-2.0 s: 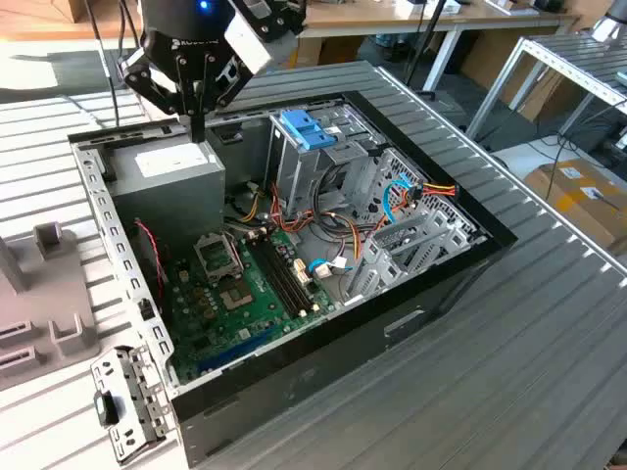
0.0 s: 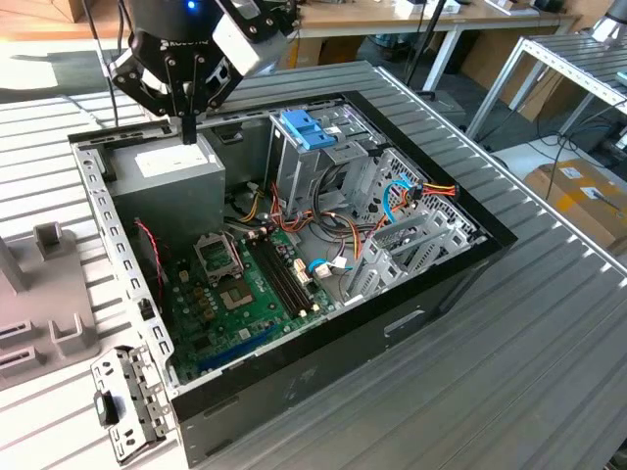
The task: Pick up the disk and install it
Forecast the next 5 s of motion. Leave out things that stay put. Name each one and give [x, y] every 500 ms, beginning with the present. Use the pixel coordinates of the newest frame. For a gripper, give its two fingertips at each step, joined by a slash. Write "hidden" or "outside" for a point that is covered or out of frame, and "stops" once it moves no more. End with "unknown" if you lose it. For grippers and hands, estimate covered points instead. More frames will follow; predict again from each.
gripper: [190, 143]/[190, 143] [189, 143]/[188, 143] [188, 144]/[187, 144] [185, 144]/[185, 144] [183, 145]/[182, 145] [181, 145]/[180, 145] [179, 146]/[178, 146] [176, 146]/[176, 146] [174, 147]/[173, 147] stops

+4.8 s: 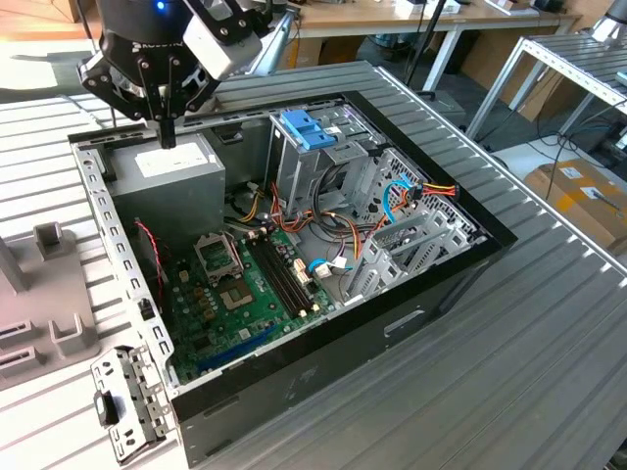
gripper: [171, 147]/[170, 148] [168, 148]/[167, 148] [165, 149]/[165, 149] [162, 149]/[161, 149] [159, 150]/[158, 150] [155, 151]/[155, 151] [153, 151]/[152, 151] [149, 152]/[148, 152] [146, 153]/[146, 153] [144, 153]/[143, 153] [141, 154]/[140, 154]

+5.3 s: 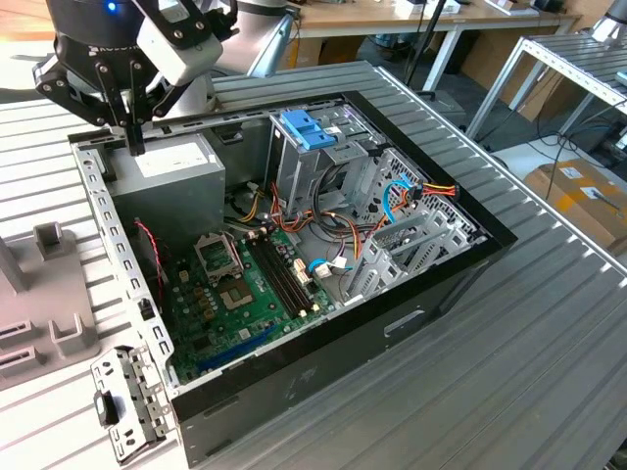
gripper: [139, 154]/[139, 155] [135, 155]/[134, 155] [130, 156]/[130, 156] [127, 157]/[127, 157] [123, 158]/[122, 158] [119, 159]/[119, 159] [115, 160]/[115, 160] [111, 161]/[111, 161] [107, 161]/[106, 162] [102, 163]/[102, 163] [99, 163]/[98, 163]

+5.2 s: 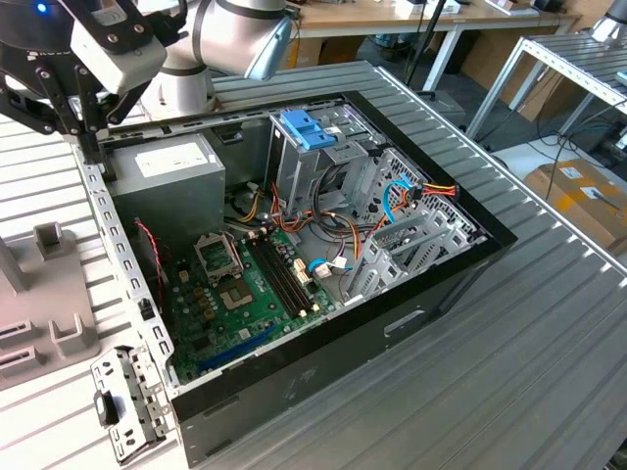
gripper: [97, 164]/[96, 164] [93, 165]/[92, 165] [89, 166]/[88, 166] [83, 167]/[82, 167] [78, 168]/[77, 168] [73, 169]/[72, 169] [69, 170]/[69, 170] [65, 171]/[64, 171] [60, 172]/[59, 172] [56, 173]/[55, 173] [52, 174]/[51, 174]

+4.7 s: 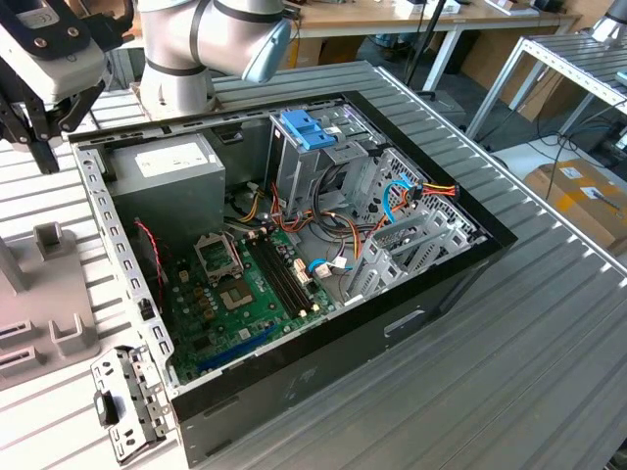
gripper: [55, 173]/[54, 173] [50, 174]/[50, 174] [47, 175]/[46, 175] [41, 176]/[40, 176] [36, 177]/[35, 177] [30, 179]/[29, 179] [23, 180]/[22, 180] [15, 182]/[14, 182] [9, 183]/[8, 184] [1, 185]/outside outside

